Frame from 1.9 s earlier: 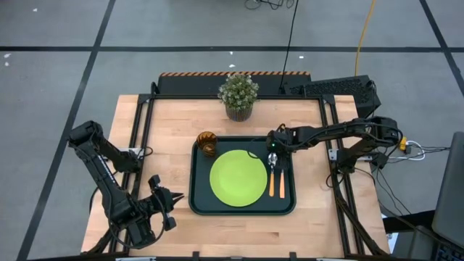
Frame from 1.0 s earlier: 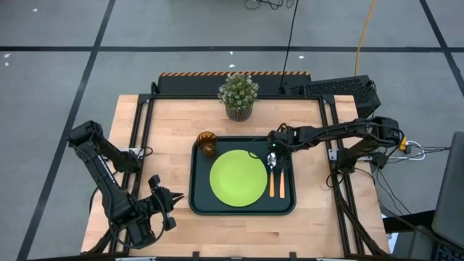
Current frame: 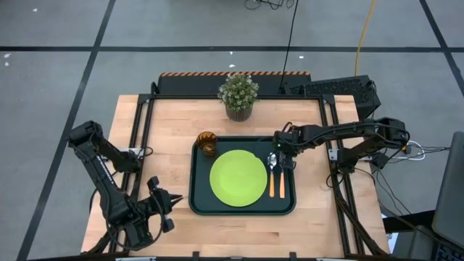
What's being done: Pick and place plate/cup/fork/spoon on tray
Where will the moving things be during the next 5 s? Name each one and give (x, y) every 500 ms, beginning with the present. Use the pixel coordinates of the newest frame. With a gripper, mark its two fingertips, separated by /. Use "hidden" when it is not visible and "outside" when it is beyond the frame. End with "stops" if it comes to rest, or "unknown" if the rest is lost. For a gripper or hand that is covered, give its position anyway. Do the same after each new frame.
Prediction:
robot's left gripper: (183, 197)/(183, 198) (182, 197)/(183, 199) (182, 197)/(183, 199) (182, 196)/(183, 198) (170, 180)/(171, 183) (166, 156)/(167, 158) (176, 171)/(176, 171) (199, 176)/(199, 176) (190, 150)/(190, 150) (182, 153)/(182, 153) (179, 155)/(179, 155)
robot's right gripper: (287, 149)/(287, 149) (287, 153)/(287, 153) (286, 152)/(286, 152) (293, 144)/(293, 144) (284, 143)/(284, 143) (291, 153)/(291, 153) (295, 158)/(295, 158) (295, 164)/(295, 164) (295, 164)/(295, 164) (294, 159)/(294, 159) (293, 156)/(293, 156)

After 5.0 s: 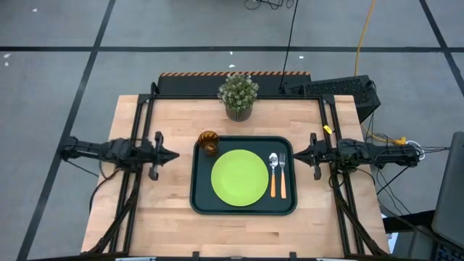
robot's right gripper: (293, 156)/(293, 156) (294, 160)/(294, 160) (290, 160)/(290, 160) (293, 167)/(293, 167) (292, 158)/(292, 158) (290, 161)/(290, 161) stops

